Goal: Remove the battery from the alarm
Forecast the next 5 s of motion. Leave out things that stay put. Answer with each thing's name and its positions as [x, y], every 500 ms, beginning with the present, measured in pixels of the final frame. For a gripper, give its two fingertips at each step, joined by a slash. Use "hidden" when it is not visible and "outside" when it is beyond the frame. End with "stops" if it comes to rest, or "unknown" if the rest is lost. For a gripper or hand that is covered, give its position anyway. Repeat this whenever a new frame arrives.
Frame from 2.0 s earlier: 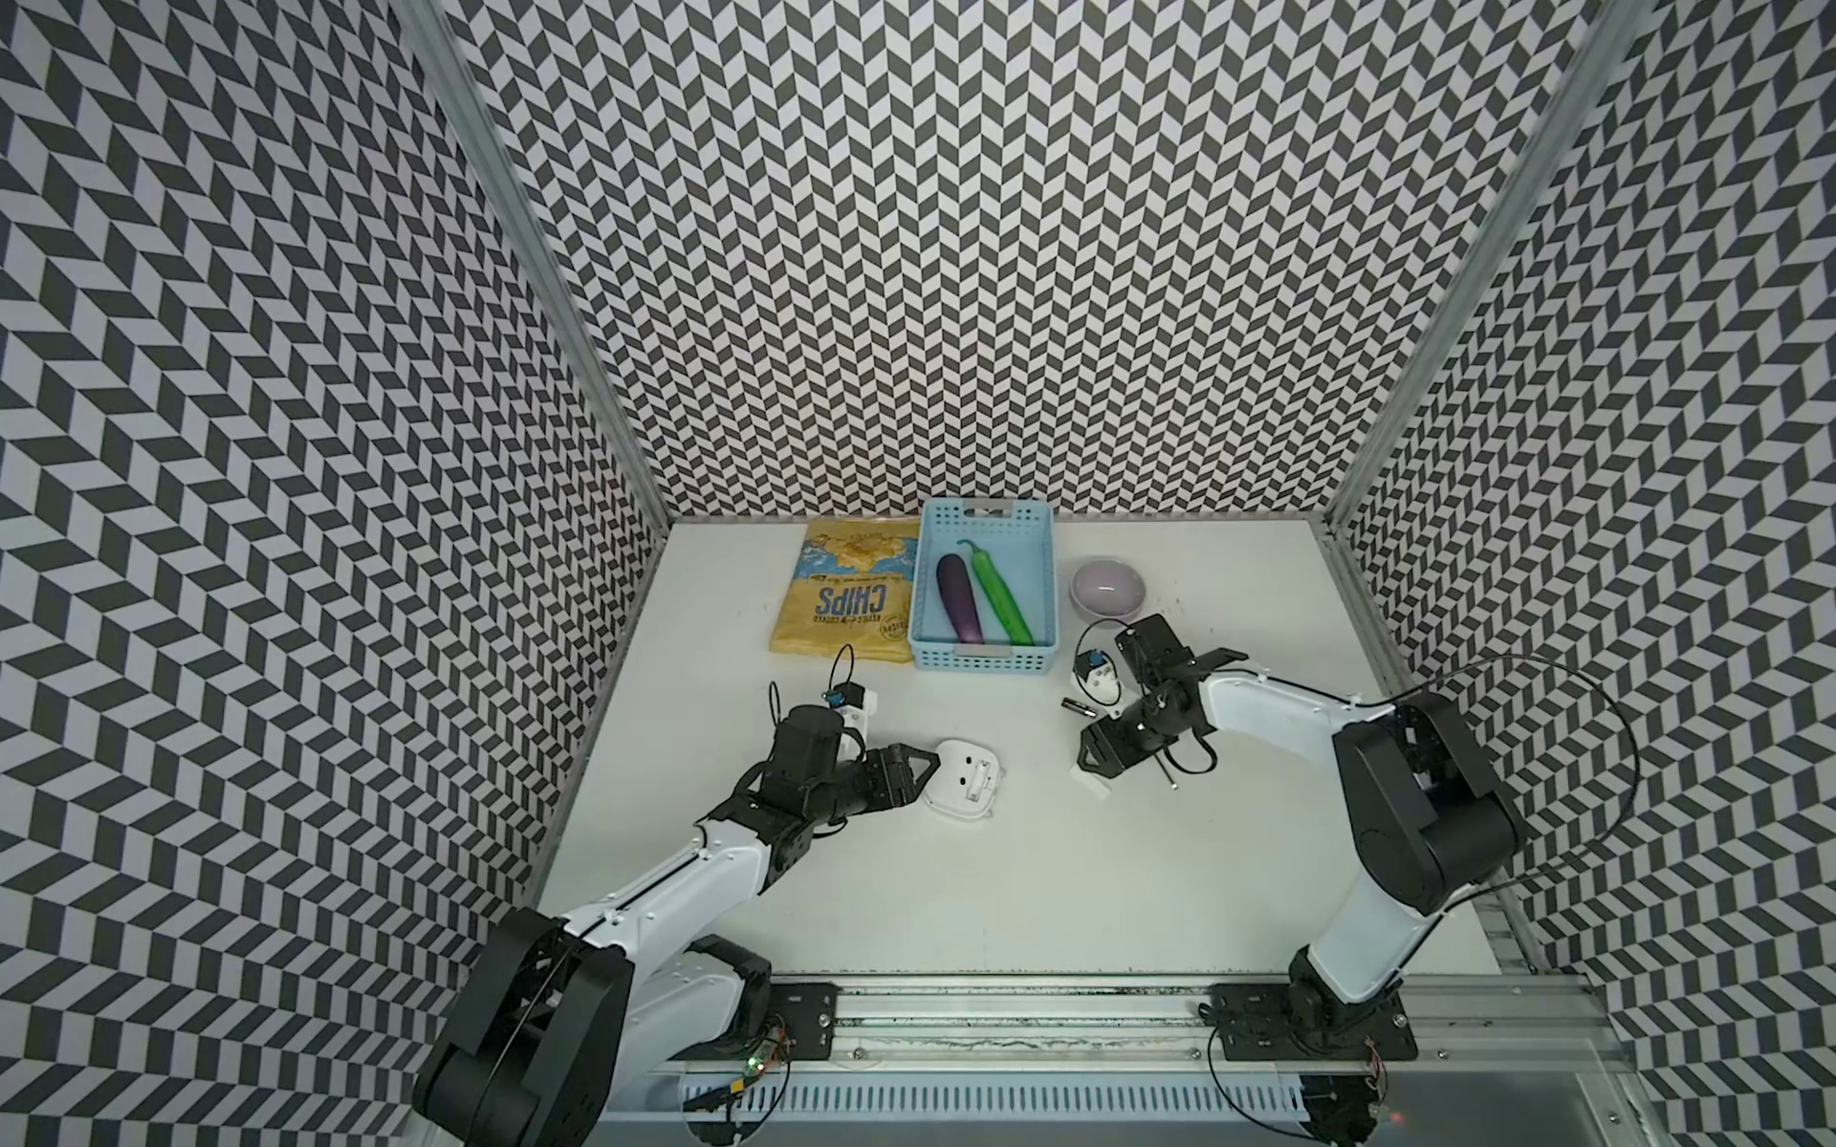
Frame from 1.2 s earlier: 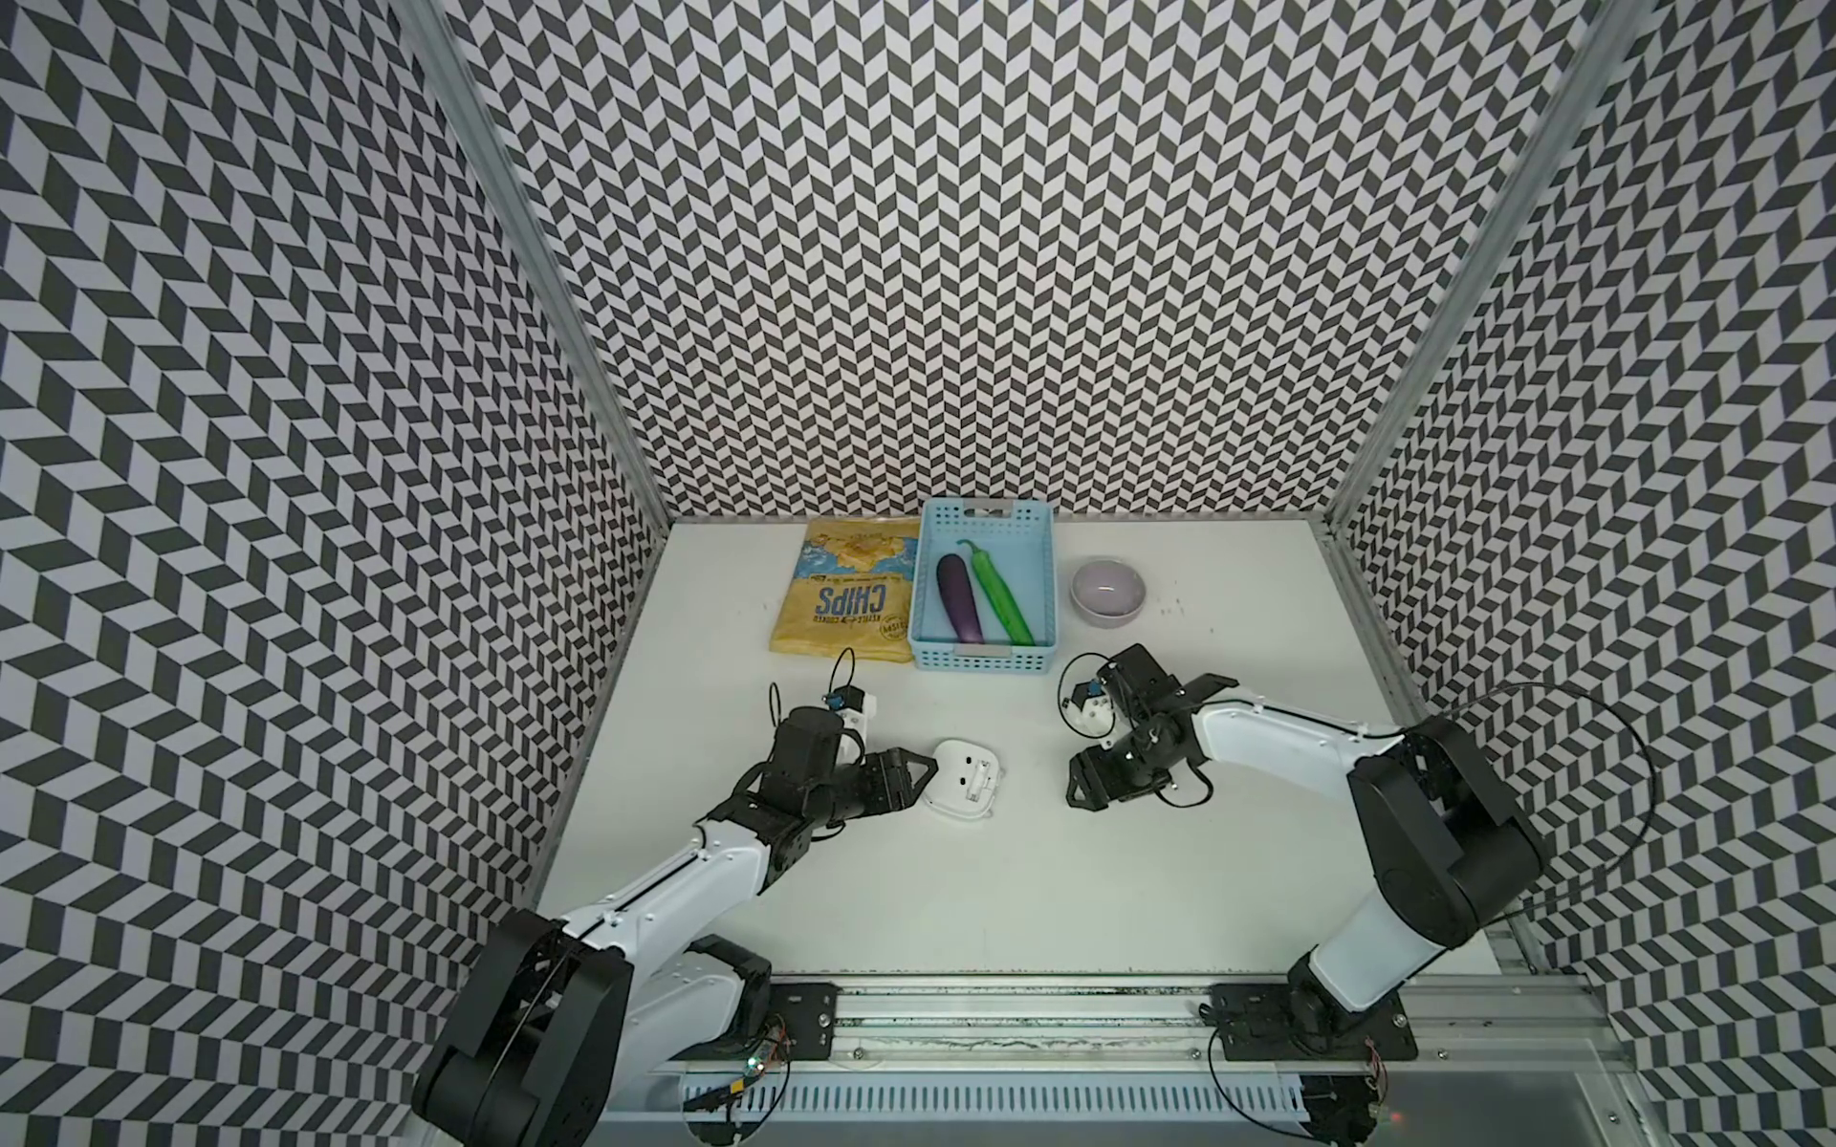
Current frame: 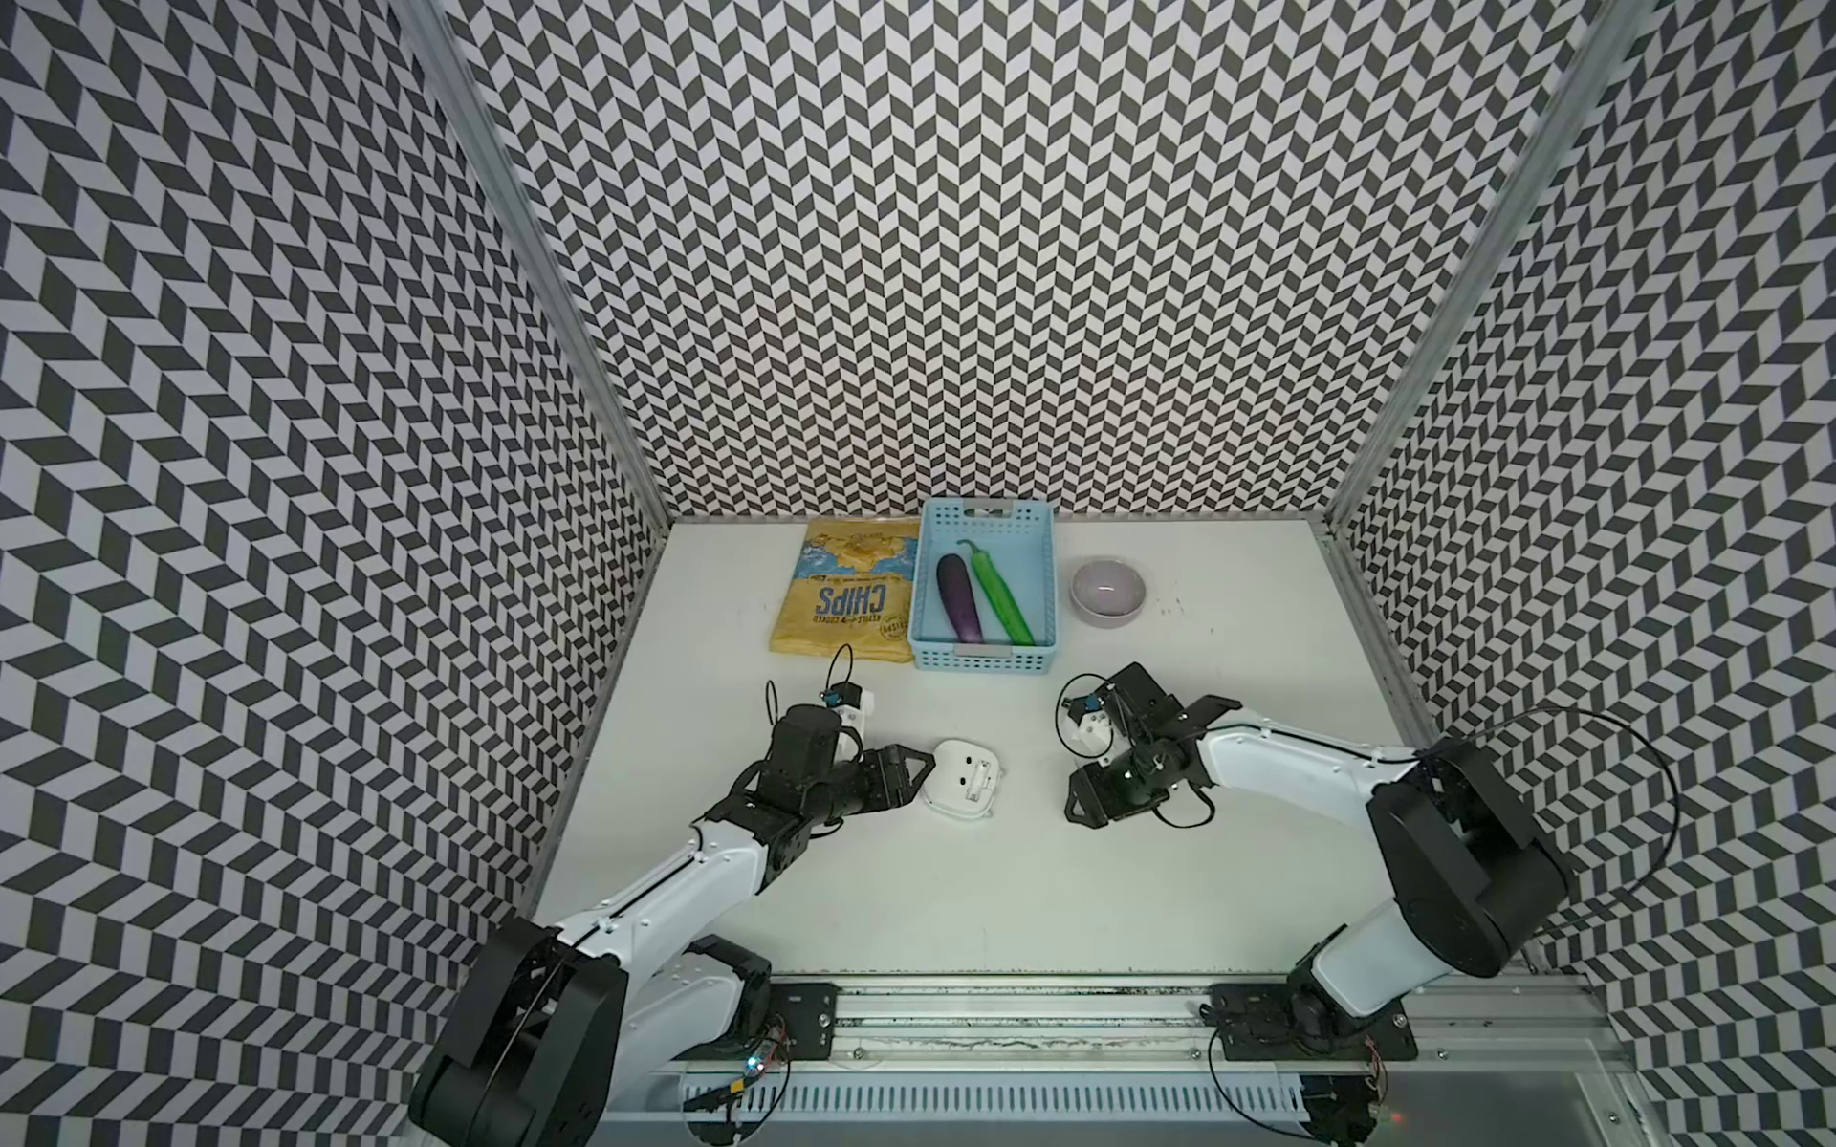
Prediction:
white battery cover: [1087, 791] [1084, 786] [1084, 783] [1084, 780] [1084, 777] [1082, 771] [1080, 769] [1079, 767] [1077, 764] [1061, 763] [1032, 763]
robot's left gripper: [896, 769]/[930, 762] [894, 768]/[928, 761] [893, 766]/[927, 760] [892, 766]/[927, 759] [892, 765]/[926, 758] [892, 765]/[926, 758] [892, 766]/[927, 759] [901, 765]/[933, 759] [919, 779]/[949, 772] [956, 799]/[985, 795] [928, 776]/[957, 768]
robot's right gripper: [1068, 815]/[1099, 805] [1056, 811]/[1084, 801] [1077, 789]/[1096, 785] [1081, 800]/[1091, 800] [1073, 797]/[1082, 799] [1070, 791]/[1080, 794] [1075, 788]/[1079, 789] [1086, 781]/[1088, 782] [1090, 772]/[1092, 772] [1074, 768]/[1076, 768] [1024, 754]/[1026, 754]

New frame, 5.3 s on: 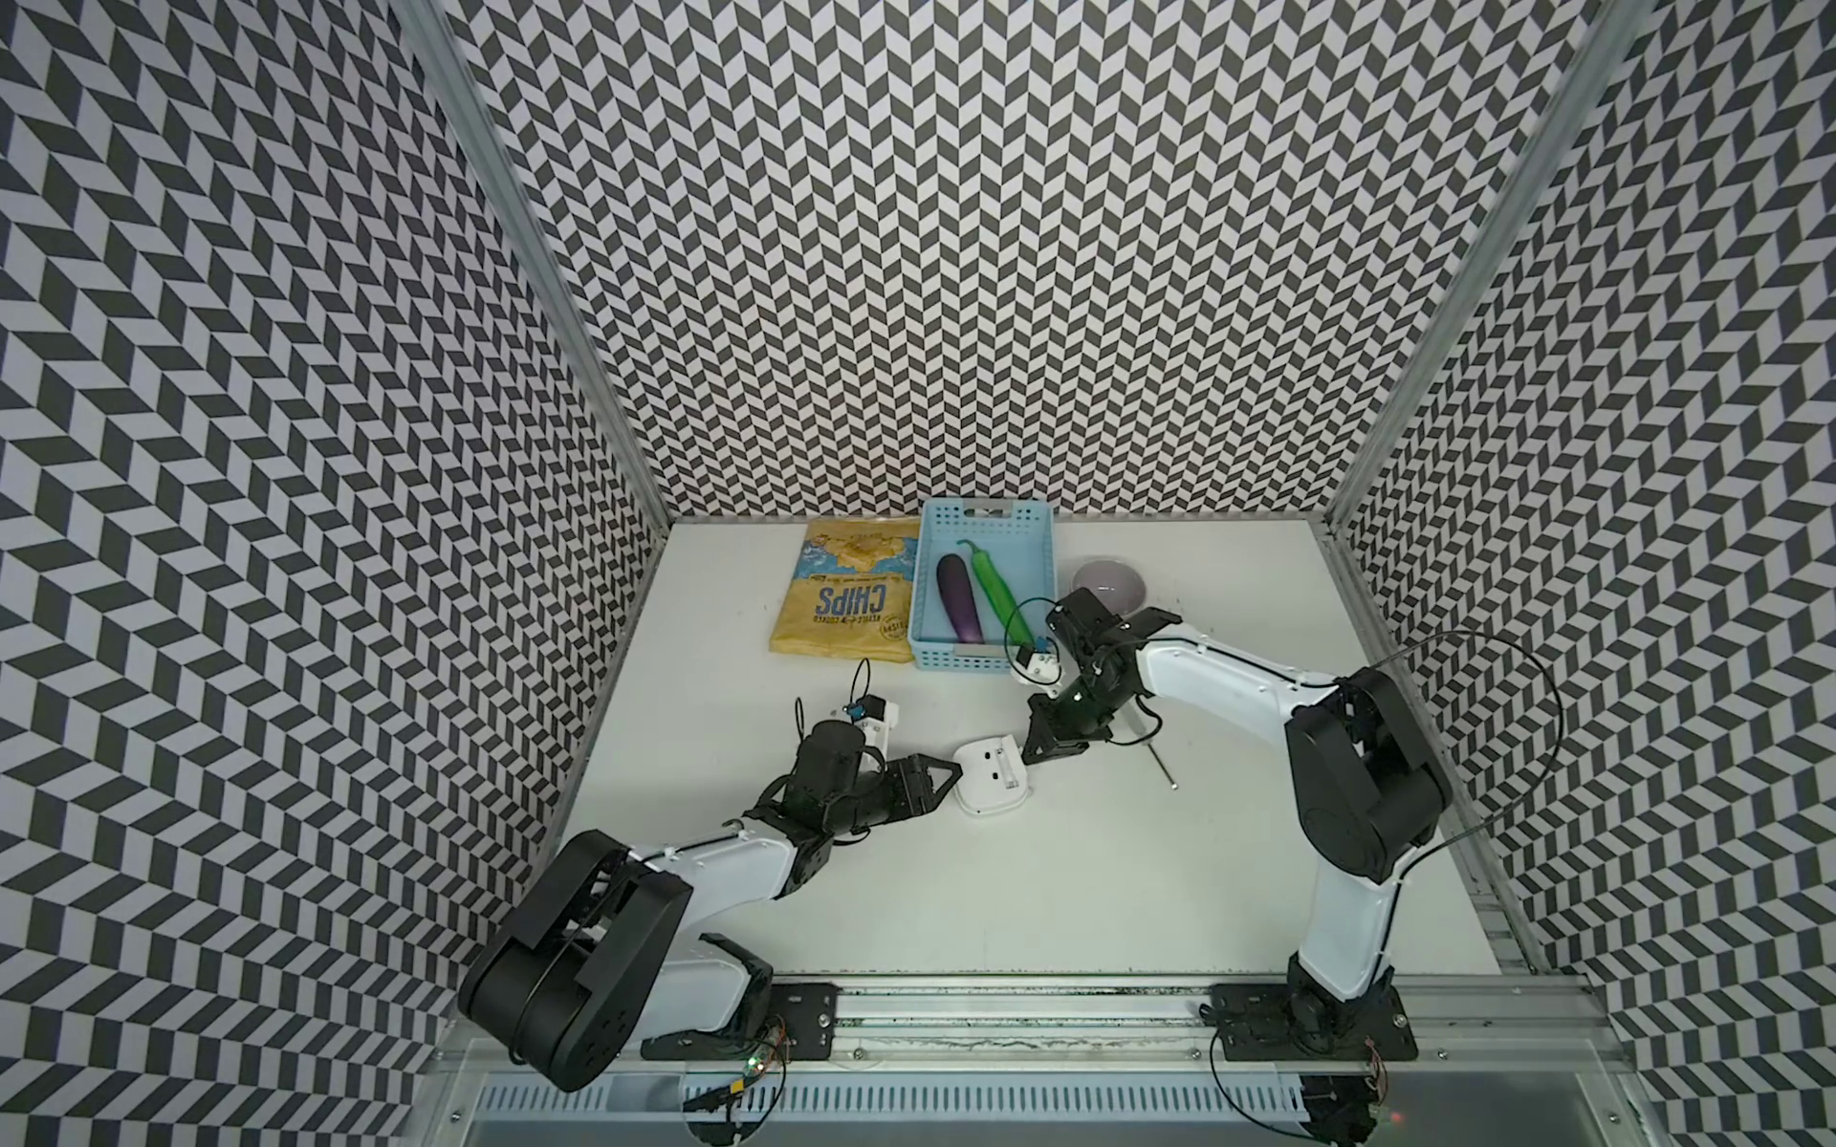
robot's left gripper: [931, 781]/[959, 773] [945, 795]/[973, 788] [951, 794]/[979, 787] [957, 794]/[985, 788] [958, 794]/[985, 788] [958, 794]/[986, 788] [958, 793]/[986, 787] [952, 784]/[982, 778] [884, 760]/[925, 746] [845, 765]/[889, 743] [842, 770]/[886, 748]
robot's right gripper: [1025, 759]/[1027, 759] [1026, 763]/[1028, 763] [1021, 766]/[1024, 766] [1019, 766]/[1020, 766] [1017, 767]/[1019, 767] [1004, 768]/[1025, 766] [1016, 753]/[1040, 749] [1015, 759]/[1041, 754] [1010, 727]/[1039, 671] [1002, 795]/[985, 722] [999, 805]/[977, 736]

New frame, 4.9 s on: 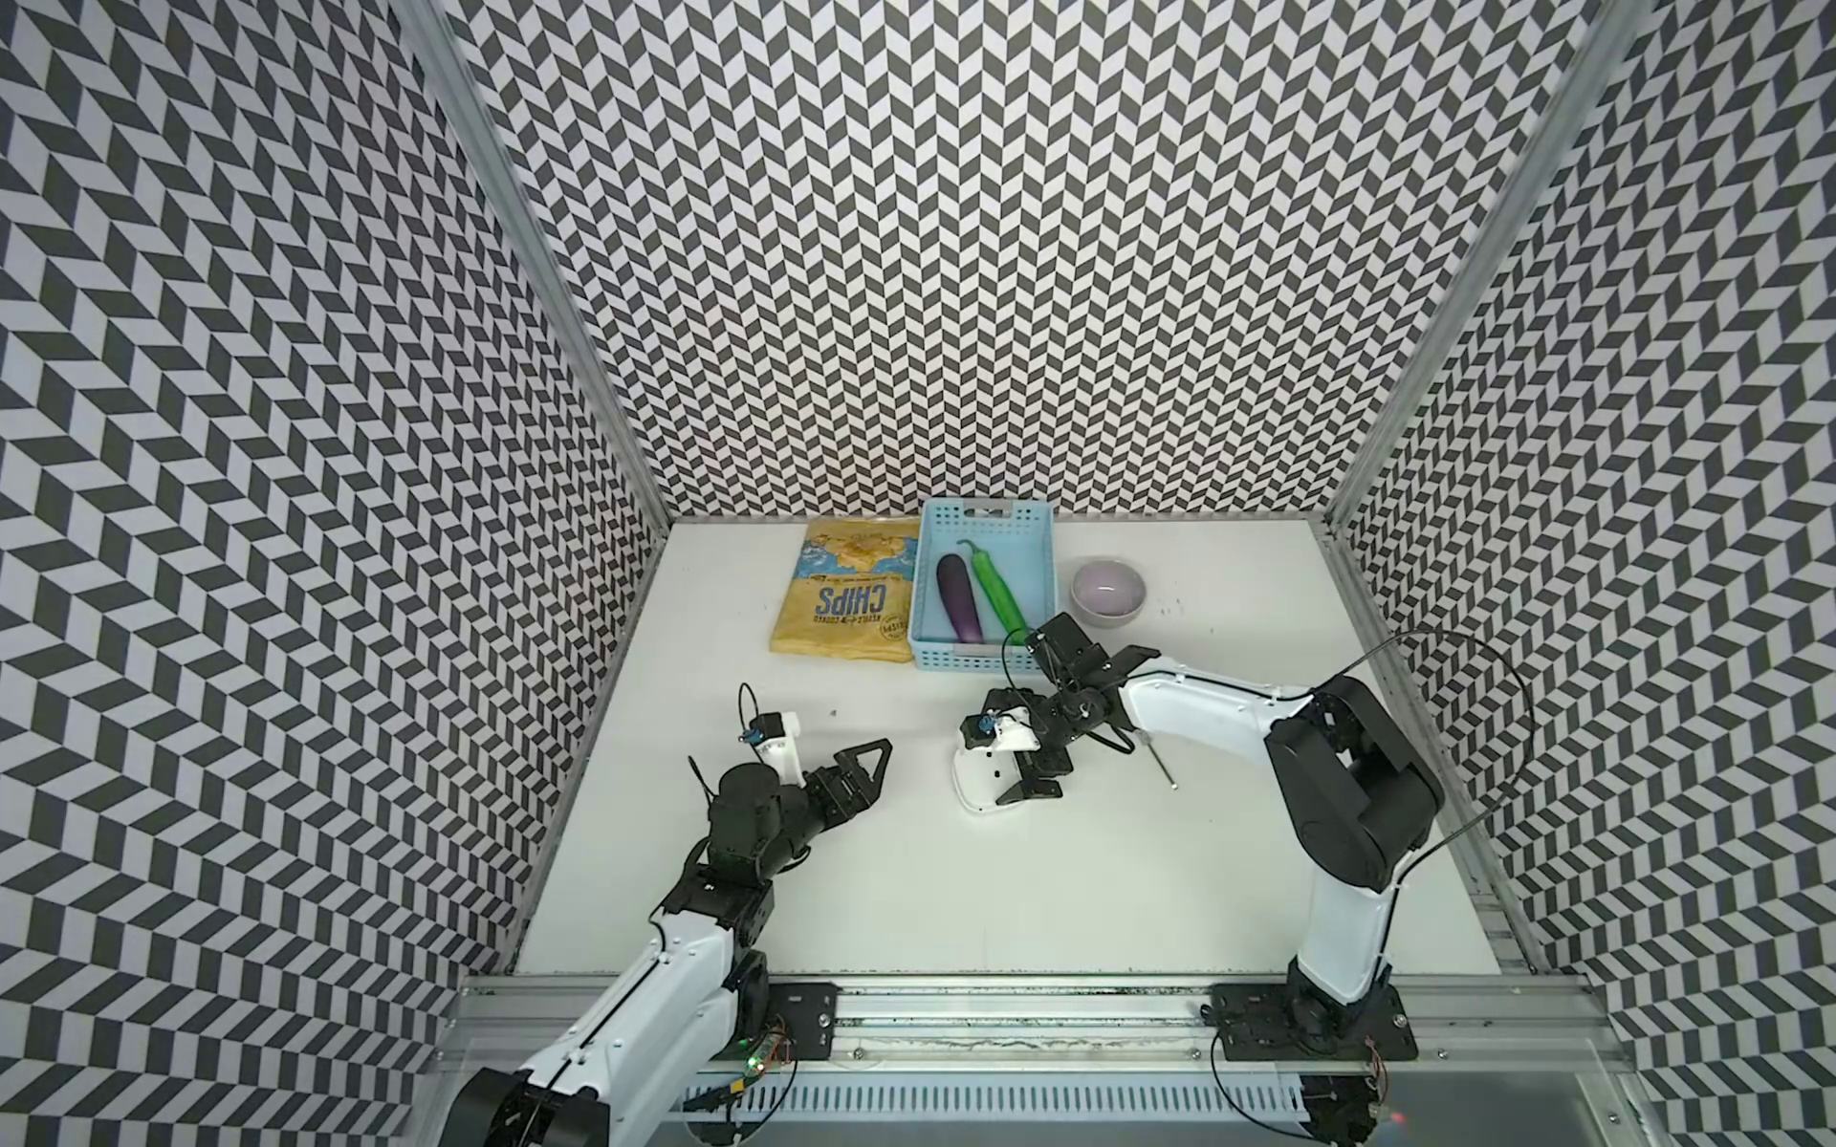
white alarm clock: [990, 777] [990, 771] [988, 763] [978, 735] [968, 697] hidden [995, 752] stops
robot's left gripper: [842, 770]/[886, 747] [850, 774]/[894, 754] [933, 767]/[966, 768] [962, 758]/[981, 758] [952, 724]/[970, 724] [951, 733]/[978, 745] [980, 748]/[1006, 777] [970, 699]/[1045, 737] [727, 677]/[805, 652] [697, 695]/[772, 669] [703, 675]/[778, 654]
robot's right gripper: [999, 802]/[977, 732] [997, 812]/[980, 748] [993, 790]/[980, 719] [986, 792]/[973, 716] [1030, 725]/[1052, 644] [1179, 624]/[1268, 603] [1214, 637]/[1307, 634] [1269, 645]/[1353, 668] [1223, 687]/[1298, 697] [1223, 645]/[1298, 654] [1222, 648]/[1297, 657]

